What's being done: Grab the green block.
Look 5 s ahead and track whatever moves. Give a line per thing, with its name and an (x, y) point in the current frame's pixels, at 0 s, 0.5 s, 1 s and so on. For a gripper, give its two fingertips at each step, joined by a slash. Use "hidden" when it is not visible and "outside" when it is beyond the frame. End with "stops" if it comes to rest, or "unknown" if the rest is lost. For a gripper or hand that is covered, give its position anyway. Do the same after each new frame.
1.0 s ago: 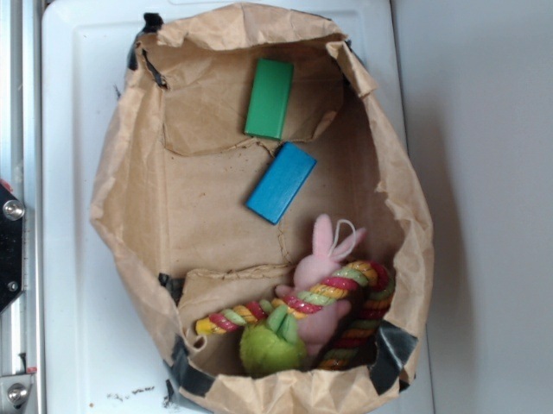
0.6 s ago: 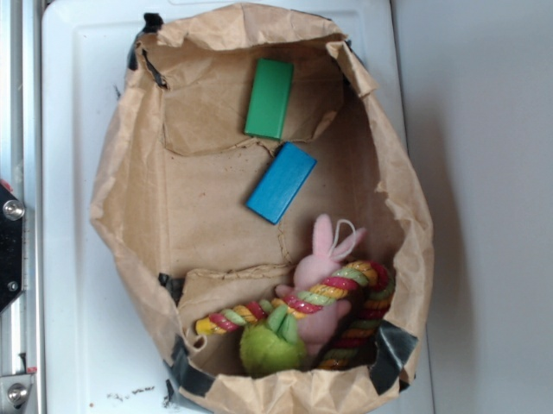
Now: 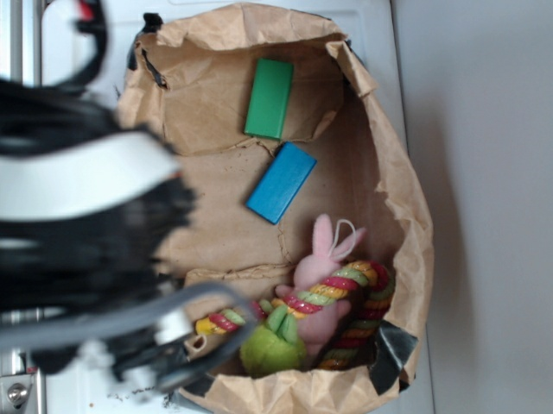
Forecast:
gripper: (173, 315)/(160, 194) (286, 264)/(256, 153) (293, 229)/(249, 127) (256, 224)/(210, 121) (223, 223)/(173, 122) (233, 221)/(183, 121) (272, 211)/(220, 116) (306, 190)/(251, 106) (314, 168)/(257, 95) (310, 151)/(248, 84) (310, 141)/(243, 82)

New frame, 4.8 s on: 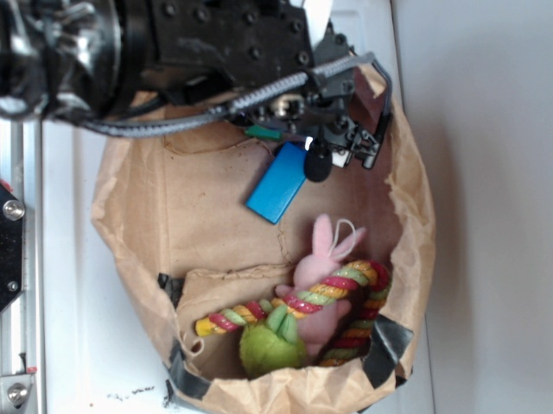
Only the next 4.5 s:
green block: (269, 98) (269, 98) hidden hidden hidden hidden (283, 116) (275, 123) (257, 149) (245, 161)
gripper: (311, 144)/(244, 81) (310, 136)/(241, 84) (304, 122)/(232, 88) (306, 120)/(236, 90) (308, 117)/(240, 92) (302, 116)/(248, 97) (298, 122)/(260, 102) (292, 140)/(257, 108) (273, 169)/(241, 129) (261, 184)/(230, 140)

